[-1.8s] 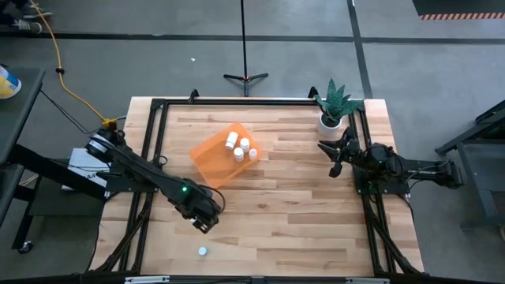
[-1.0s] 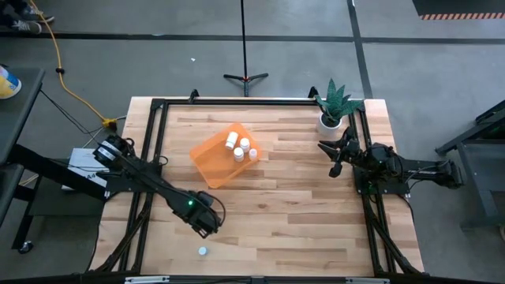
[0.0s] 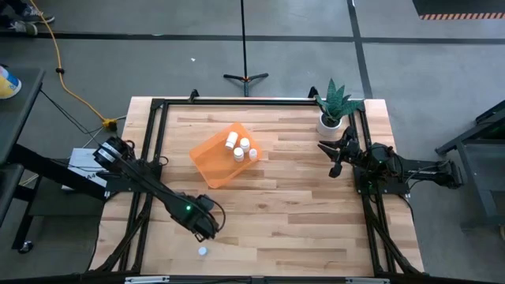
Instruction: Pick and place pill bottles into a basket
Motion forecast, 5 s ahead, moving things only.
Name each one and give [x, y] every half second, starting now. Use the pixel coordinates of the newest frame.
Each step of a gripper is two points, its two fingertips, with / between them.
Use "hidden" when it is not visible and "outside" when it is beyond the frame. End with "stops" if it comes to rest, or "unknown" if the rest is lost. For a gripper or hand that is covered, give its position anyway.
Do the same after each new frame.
robot's left gripper: [192, 215]/[198, 224] [192, 215]/[197, 224] [192, 216]/[196, 224] [190, 216]/[193, 224] [194, 202]/[197, 209] [214, 172]/[216, 178] [213, 156]/[216, 162] [210, 152]/[213, 158] [209, 154]/[212, 160] [206, 152]/[211, 162] [213, 158]/[219, 166]

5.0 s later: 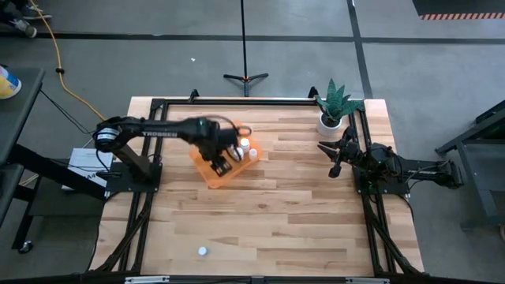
robot's left gripper: [213, 158]/[219, 166] [215, 211]/[219, 221] [219, 238]/[222, 249] [207, 241]/[213, 258] [198, 243]/[209, 258] [198, 244]/[208, 257] [200, 244]/[207, 254] [198, 240]/[202, 248] [197, 230]/[200, 237] [200, 207]/[204, 214] [202, 188]/[205, 195]

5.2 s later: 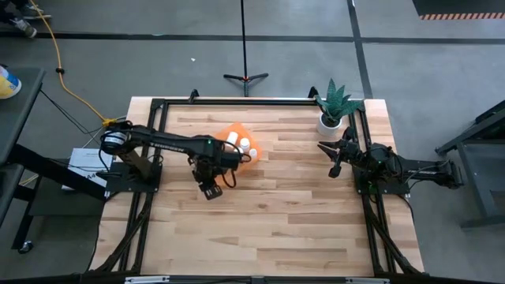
robot's left gripper: [202, 185]/[205, 191] [211, 164]/[214, 171] [220, 153]/[222, 160] [223, 155]/[225, 161] [220, 155]/[222, 165] [240, 145]/[242, 154] [226, 155]/[226, 158] [207, 160]/[207, 163] [200, 162]/[199, 166] stops
robot's right gripper: [318, 145]/[319, 143] [318, 145]/[319, 143] [318, 145]/[319, 143] [318, 145]/[319, 143] [318, 145]/[319, 143] [318, 145]/[318, 144] [317, 146]/[318, 144] [317, 146]/[318, 145] [315, 159]/[315, 158] stops

